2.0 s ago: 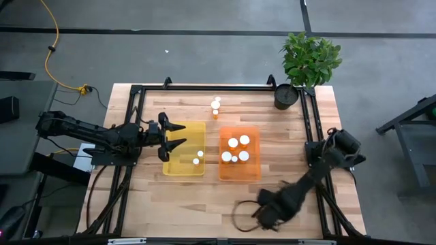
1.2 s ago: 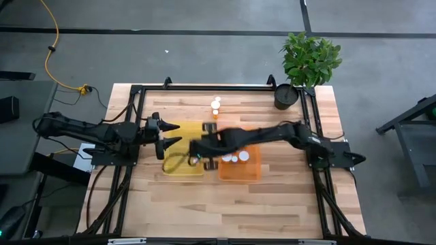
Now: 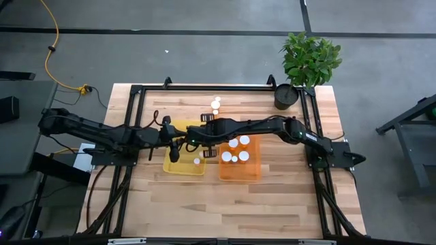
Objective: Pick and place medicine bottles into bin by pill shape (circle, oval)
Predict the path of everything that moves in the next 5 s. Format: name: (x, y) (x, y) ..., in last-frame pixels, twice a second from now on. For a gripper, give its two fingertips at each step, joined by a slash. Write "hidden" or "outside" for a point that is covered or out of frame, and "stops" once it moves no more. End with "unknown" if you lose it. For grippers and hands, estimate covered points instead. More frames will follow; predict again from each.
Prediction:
small green pill bottle: hidden hidden (219, 142) (217, 148) (216, 153) (214, 161) (214, 165) stops
robot's left gripper: (190, 134)/(191, 138) (191, 134)/(192, 139) (202, 134)/(204, 147) (214, 142)/(215, 156) (213, 144)/(216, 157) (213, 155)/(213, 167) (217, 163)/(217, 174) (218, 160)/(218, 171) (218, 161)/(218, 168) stops
robot's right gripper: (205, 138)/(205, 133) (222, 137)/(222, 133) (222, 145)/(223, 140) (224, 149)/(226, 144) (225, 153)/(226, 149) (221, 162)/(221, 157) (219, 166)/(219, 161) stops

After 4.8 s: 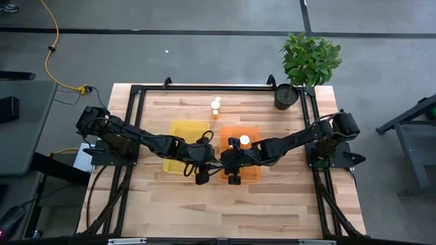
small green pill bottle: (215, 165) (215, 165) (212, 159) (206, 147) (196, 135) (192, 136) stops
robot's left gripper: (218, 163)/(218, 167) (218, 163)/(218, 167) (218, 163)/(218, 167) (205, 147)/(206, 151) (196, 133)/(197, 137) (192, 136)/(194, 140) (193, 137)/(195, 140) (193, 137)/(195, 140) stops
robot's right gripper: (220, 166)/(220, 161) (219, 166)/(219, 161) (219, 170)/(219, 158) (221, 168)/(222, 155) (217, 162)/(218, 149) (208, 155)/(211, 143) (203, 134)/(204, 132) (200, 133)/(200, 133) (197, 134)/(197, 134) (196, 136)/(196, 136) (197, 138)/(197, 138)

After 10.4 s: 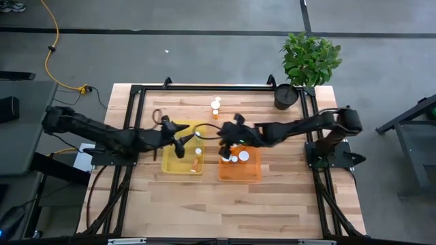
robot's left gripper: (190, 127)/(194, 135) (187, 131)/(187, 141) stops
robot's right gripper: (217, 133)/(217, 133) (226, 134)/(226, 134) (226, 134)/(226, 134) (224, 131)/(224, 131) (215, 117)/(221, 112) (212, 114)/(220, 110) (213, 114)/(220, 111) (213, 114)/(219, 110) (214, 113)/(217, 111) (222, 127)/(224, 124) (231, 135)/(232, 131)

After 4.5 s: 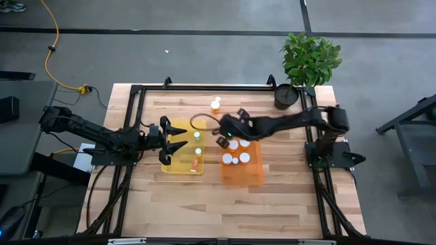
small amber pill bottle: hidden hidden (228, 135) (222, 136) (213, 139) (204, 142) (199, 143) stops
robot's right gripper: (222, 127)/(224, 124) (231, 135)/(232, 131) (232, 136)/(233, 132) (211, 139)/(212, 135) (199, 140)/(200, 137) (200, 144)/(201, 140) (200, 145)/(202, 140) (200, 142)/(202, 135) (231, 137)/(233, 130) (238, 135)/(240, 128) (238, 135)/(242, 126)

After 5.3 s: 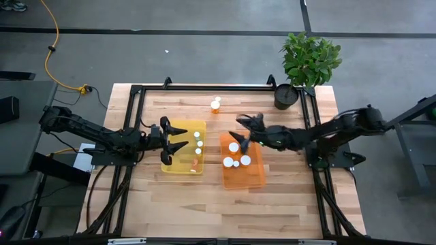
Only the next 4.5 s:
large amber pill bottle: (215, 107) hidden hidden hidden hidden hidden (245, 140) (246, 141) (245, 156) (245, 176)
robot's right gripper: (230, 131)/(236, 120) (212, 107)/(223, 102) (209, 106)/(220, 101) (210, 108)/(220, 104) (210, 110)/(217, 106) (227, 117)/(233, 111) (242, 143)/(245, 135) (243, 145)/(245, 137) (243, 167)/(243, 158) (244, 181)/(244, 172)

